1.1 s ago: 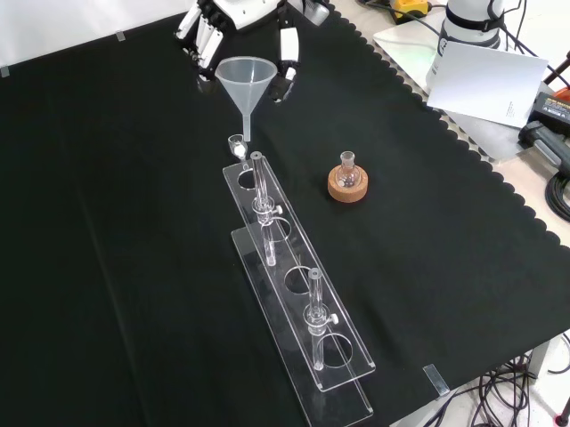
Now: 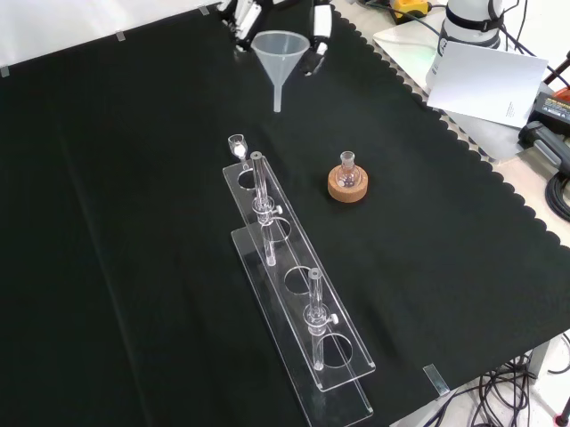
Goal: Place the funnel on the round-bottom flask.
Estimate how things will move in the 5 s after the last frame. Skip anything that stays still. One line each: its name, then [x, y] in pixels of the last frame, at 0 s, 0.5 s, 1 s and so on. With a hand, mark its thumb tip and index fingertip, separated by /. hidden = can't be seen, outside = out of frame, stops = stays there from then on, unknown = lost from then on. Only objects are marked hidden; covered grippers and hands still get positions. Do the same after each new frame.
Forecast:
translucent plastic funnel: [280, 61] [317, 58] [343, 65] [351, 86] [352, 102] [348, 110] [345, 114] [342, 122] [341, 129] [344, 137] [347, 140]
white five-fingered robot hand: [309, 70]/[241, 56] [345, 69]/[280, 56] [370, 75]/[308, 66] [377, 93]/[318, 91] [378, 107]/[322, 110] [372, 114]/[317, 118] [370, 118]/[315, 123] [366, 125]/[312, 132] [364, 133]/[311, 140] [367, 142]/[313, 147] [371, 145]/[317, 151]

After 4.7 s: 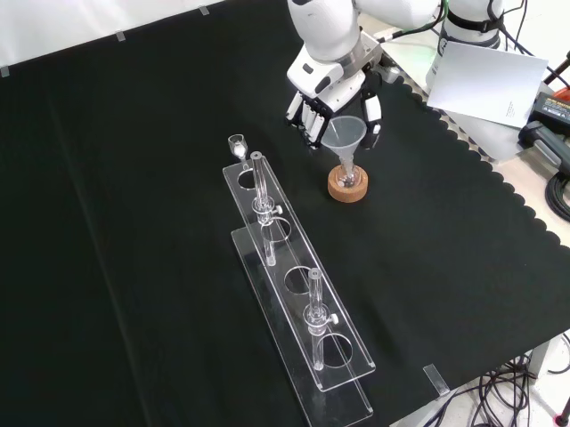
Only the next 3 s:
white five-fingered robot hand: [368, 145]/[313, 150] [373, 146]/[319, 151] [378, 145]/[323, 152] [382, 143]/[323, 152] [389, 143]/[322, 154] [399, 131]/[321, 138] [410, 109]/[319, 109]

